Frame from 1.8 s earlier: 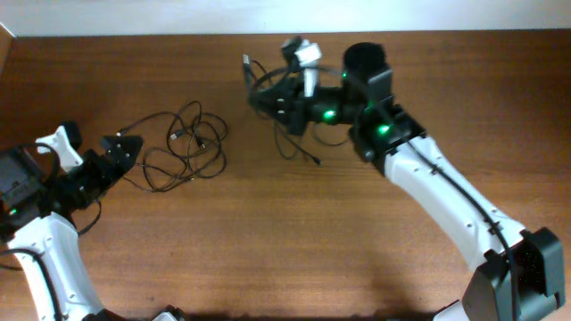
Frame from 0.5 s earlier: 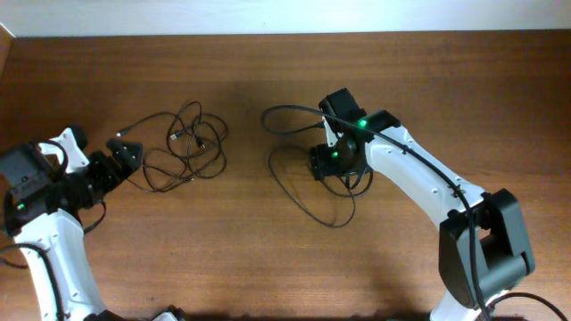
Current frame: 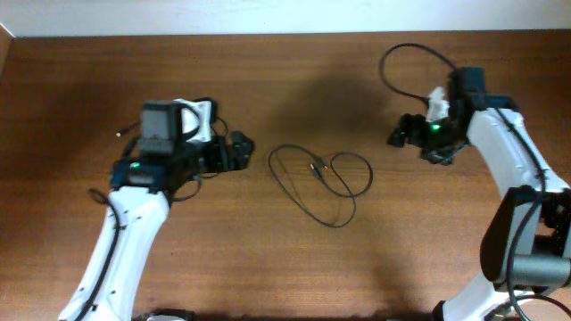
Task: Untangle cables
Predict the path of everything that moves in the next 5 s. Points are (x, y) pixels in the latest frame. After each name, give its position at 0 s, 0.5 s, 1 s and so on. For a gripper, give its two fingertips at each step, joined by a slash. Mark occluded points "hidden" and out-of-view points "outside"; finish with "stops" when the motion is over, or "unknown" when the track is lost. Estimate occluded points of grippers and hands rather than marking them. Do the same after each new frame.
short black cable: (321, 185) (321, 185) (321, 185) (321, 185) (322, 185) (328, 188) (334, 190) (338, 191) stops
robot's left gripper: (212, 149)/(249, 144) (299, 137)/(312, 137) (334, 159)/(349, 156) (312, 155)/(329, 151) (317, 158)/(325, 154) (326, 159)/(327, 159) (327, 184)/(345, 182) (321, 183)/(341, 182) (327, 177)/(341, 176) (323, 173)/(346, 174) (323, 166)/(355, 166)
robot's right gripper: (388, 142)/(417, 154) (412, 142)/(446, 159) stops

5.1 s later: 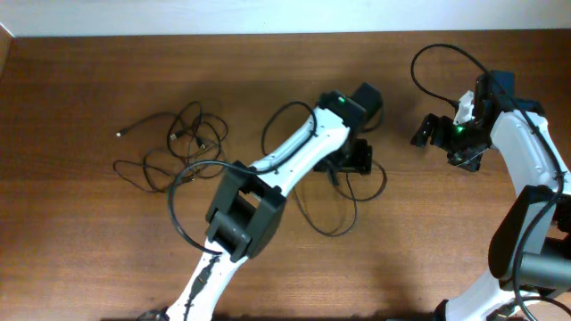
short black cable: (340, 192) (340, 192) (340, 191) (341, 191) (341, 188) (342, 175) (287, 168) (218, 162) (208, 162) stops
robot's left gripper: (329, 171)/(362, 172) (326, 177)/(352, 178) (327, 175)/(351, 177) (335, 174)/(349, 172) (340, 174)/(350, 174) (349, 164)/(350, 164) (278, 92)/(280, 92) (207, 136)/(208, 135) (186, 133)/(202, 126) (174, 137)/(214, 122) (174, 137)/(214, 122)

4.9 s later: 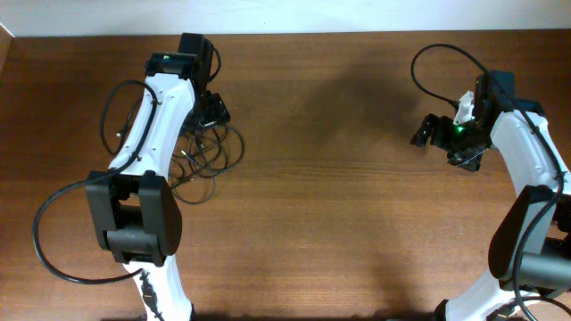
robot's right gripper: (412, 142)/(446, 160) (412, 142)/(446, 160) (412, 142)/(446, 160) (412, 142)/(446, 160) (430, 118)/(468, 135) (458, 112)/(506, 126) (440, 142)/(484, 157) (436, 152)/(479, 166) (430, 115)/(476, 119) (405, 154)/(452, 146) (398, 183)/(442, 175)

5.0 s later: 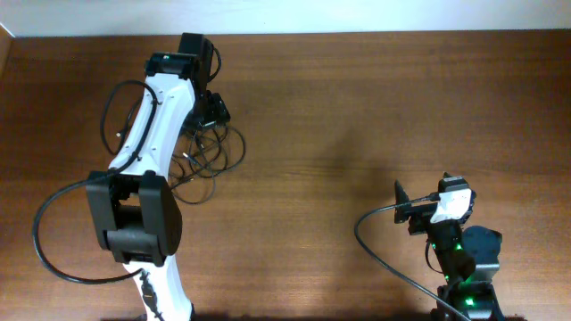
robot's left gripper: (174, 137)/(214, 122) (174, 137)/(214, 122) (174, 137)/(214, 122) (174, 137)/(214, 122) (174, 137)/(214, 122) (145, 115)/(192, 90) (130, 133)/(180, 106) (160, 176)/(201, 155) (169, 191)/(206, 170) (172, 184)/(209, 170) (165, 206)/(203, 193)
robot's right gripper: (398, 183)/(442, 175) (394, 205)/(436, 198) (404, 198)/(450, 191) stops

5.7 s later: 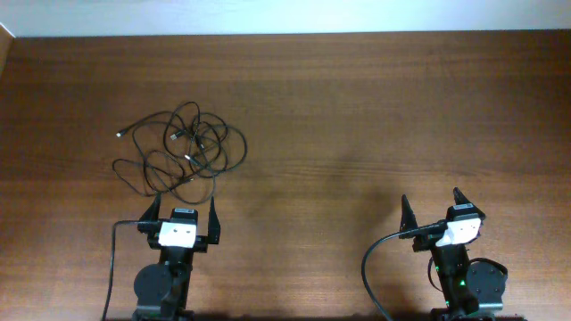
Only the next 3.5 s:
robot's left gripper: (161, 194)/(209, 198) (161, 194)/(209, 198) (161, 194)/(209, 198) (151, 197)/(199, 194) stops

